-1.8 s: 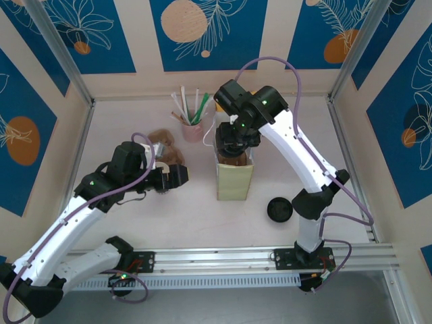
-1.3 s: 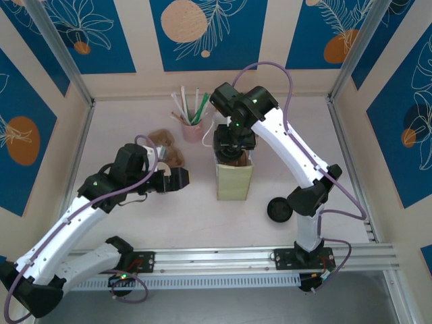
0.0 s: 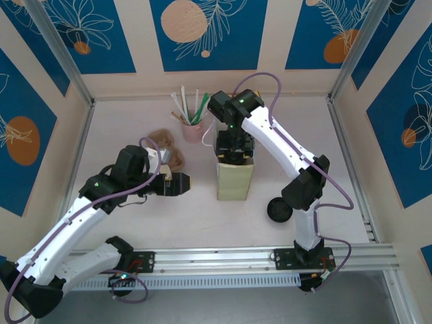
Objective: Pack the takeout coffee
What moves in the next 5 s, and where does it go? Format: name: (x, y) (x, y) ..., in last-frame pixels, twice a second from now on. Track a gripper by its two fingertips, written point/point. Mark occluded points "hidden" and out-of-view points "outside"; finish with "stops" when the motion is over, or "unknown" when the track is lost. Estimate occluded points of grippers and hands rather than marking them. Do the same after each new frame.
robot's right gripper: (226, 155)/(244, 155) (227, 162)/(244, 161) (228, 165)/(245, 164) (227, 166)/(244, 166) (227, 168)/(244, 167) (227, 168)/(244, 167) (227, 169)/(243, 168) (224, 171)/(241, 169) stops

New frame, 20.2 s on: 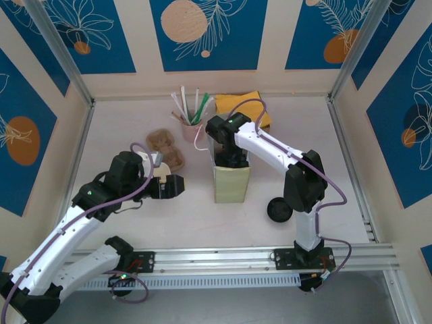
robot's left gripper: (164, 184)/(184, 184) (164, 184)/(184, 184) (164, 184)/(184, 184) (164, 184)/(184, 183) (158, 180)/(179, 180) (152, 178)/(174, 177) stops

